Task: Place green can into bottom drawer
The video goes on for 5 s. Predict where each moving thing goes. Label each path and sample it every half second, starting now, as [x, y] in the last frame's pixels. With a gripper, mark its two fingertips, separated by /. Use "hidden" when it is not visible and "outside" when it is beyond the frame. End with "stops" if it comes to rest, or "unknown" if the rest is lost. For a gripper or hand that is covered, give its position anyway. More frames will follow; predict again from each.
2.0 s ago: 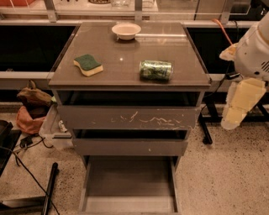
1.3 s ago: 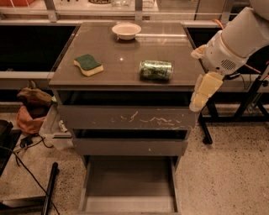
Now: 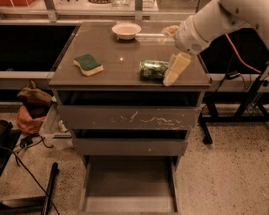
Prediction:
green can: [156, 70] [156, 70] [156, 70] [156, 70] [156, 70] [156, 70] [156, 70] [165, 74] [166, 85] [166, 91] [169, 114]
gripper: [167, 84]/[163, 31] [158, 79]/[153, 32] [154, 79]/[150, 35] [155, 82]/[151, 41] [152, 80]/[150, 50] [149, 78]/[148, 58] [148, 76]/[148, 60] [156, 81]/[156, 62] [157, 92]/[156, 73] [157, 98]/[156, 79] [160, 121]/[158, 101]

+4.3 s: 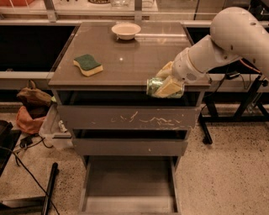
green can: [165, 88] [167, 104] [168, 123] [161, 135] [142, 145] [128, 151] [125, 154] [113, 166] [103, 174] [104, 178] [106, 180]
gripper: [156, 95]/[156, 76] [158, 111]/[157, 92] [159, 130]/[157, 111] [152, 143]/[150, 124] [134, 151]/[134, 133] [121, 157]/[122, 140] [117, 160]/[119, 142] [105, 171]/[108, 156] [96, 179]/[100, 165] [97, 182]/[101, 168] [99, 184]/[103, 170]

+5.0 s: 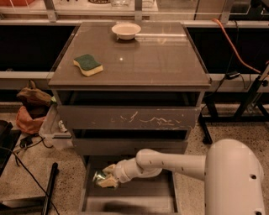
green can: [106, 180] [117, 185] [129, 190] [130, 190] [129, 189] [129, 189] [129, 189] [129, 189] [127, 194] [130, 190] [130, 191]
gripper: [99, 184]/[103, 170] [111, 188]/[115, 176] [123, 193]/[127, 182] [124, 192]/[129, 182] [123, 190]/[129, 180] [123, 190]/[128, 180] [124, 190]/[129, 181] [123, 191]/[130, 180] [119, 196]/[136, 176] [121, 195]/[141, 172] [125, 189]/[148, 166]

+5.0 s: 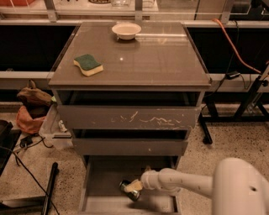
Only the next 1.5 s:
gripper: [125, 189]/[148, 166] [138, 181]/[167, 158] [149, 181]/[186, 158] [157, 183]/[200, 160]

